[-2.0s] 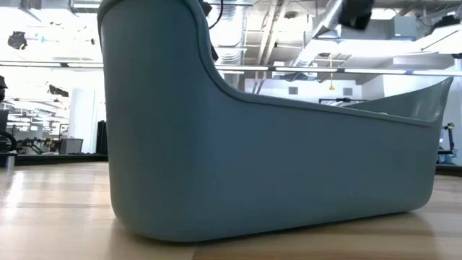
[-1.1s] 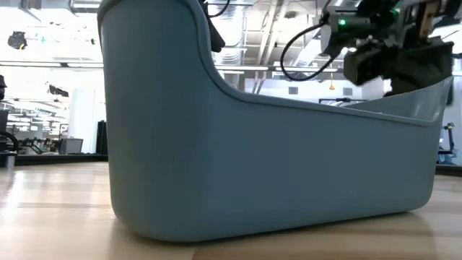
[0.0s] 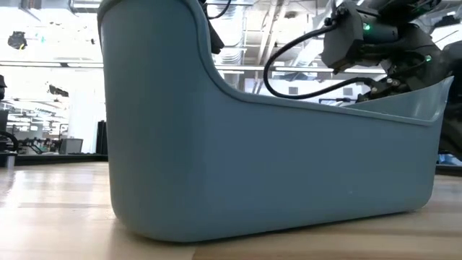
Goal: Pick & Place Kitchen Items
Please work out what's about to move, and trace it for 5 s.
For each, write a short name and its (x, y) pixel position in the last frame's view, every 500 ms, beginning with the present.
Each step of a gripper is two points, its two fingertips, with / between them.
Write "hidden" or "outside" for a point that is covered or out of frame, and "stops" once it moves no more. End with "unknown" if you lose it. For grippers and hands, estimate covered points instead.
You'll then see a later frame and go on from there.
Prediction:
robot's left gripper: (220, 43)/(223, 39) (220, 43)/(223, 39) (220, 43)/(223, 39) (220, 43)/(222, 39) (219, 44)/(222, 40) (219, 44)/(222, 40) (218, 45)/(221, 41) (192, 89)/(194, 84) (197, 89)/(199, 84) (231, 86)/(231, 86) (233, 114)/(233, 114)
robot's right gripper: outside outside outside (420, 190)/(420, 190) (371, 184)/(371, 184) (358, 175)/(358, 175) (317, 170)/(317, 170) (307, 178)/(307, 178) stops

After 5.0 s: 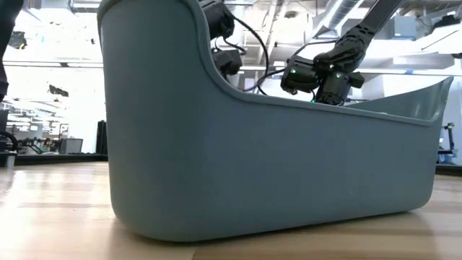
reddish-brown spoon: hidden hidden hidden hidden hidden hidden hidden (261, 54) (248, 37) (245, 29) (246, 28)
robot's left gripper: (233, 114)/(233, 114) (234, 122)/(238, 119) (235, 152)/(241, 151) (235, 167)/(241, 166) (240, 165)/(241, 165) (241, 163)/(241, 163) (244, 131)/(245, 130) (238, 64)/(239, 63) (224, 41)/(225, 42) (220, 35)/(221, 35) (221, 34)/(222, 34)
robot's right gripper: (304, 177)/(304, 177) (304, 177)/(304, 177) (302, 177)/(302, 177) (302, 176)/(302, 176) (301, 176)/(301, 176) (297, 164)/(297, 164) (294, 88)/(294, 88) (307, 31)/(307, 31) (272, 8)/(272, 8) (260, 14)/(260, 14) (250, 19)/(253, 33)

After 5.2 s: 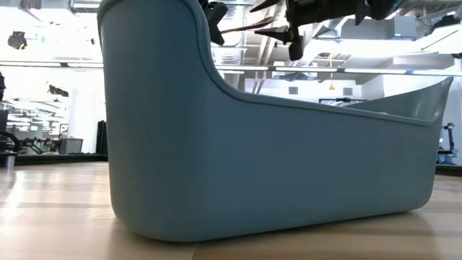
reddish-brown spoon: (247, 27) (247, 28) (248, 28) (253, 31) (275, 48) (314, 72) (326, 94) (323, 110) hidden hidden hidden
robot's left gripper: (221, 34)/(222, 34) (222, 34)/(222, 34) (221, 35)/(222, 35) (220, 33)/(223, 34) (211, 27)/(219, 29) (208, 24)/(216, 26) (208, 25)/(216, 27) (208, 25)/(216, 27) (208, 26)/(216, 28) (208, 26)/(216, 28) (218, 25)/(224, 25)
robot's right gripper: (250, 13)/(254, 31) (256, 20)/(259, 34) (257, 26)/(258, 28) (257, 26)/(257, 27) (279, 40)/(280, 40) (323, 59)/(324, 59) (324, 89)/(325, 89) (318, 115)/(322, 116) (323, 99)/(334, 103) (331, 48)/(338, 55) outside/(322, 0)

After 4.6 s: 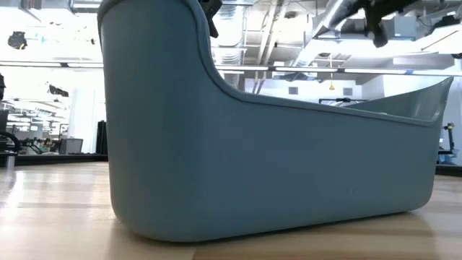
robot's left gripper: (208, 26)/(216, 28) (223, 24)/(227, 24) outside outside outside outside outside outside outside (118, 24)/(118, 24) (121, 33)/(121, 33)
robot's right gripper: (330, 31)/(334, 39) outside outside outside outside outside outside outside outside (374, 34)/(374, 34) (364, 64)/(364, 64)

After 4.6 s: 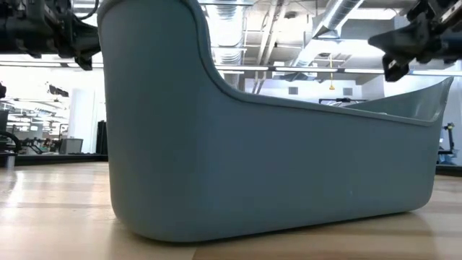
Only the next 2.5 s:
robot's left gripper: (119, 28)/(119, 28) (121, 35)/(121, 35) (123, 43)/(123, 43) stops
robot's right gripper: (371, 38)/(371, 38) (363, 64)/(363, 64) (360, 68)/(360, 68) stops

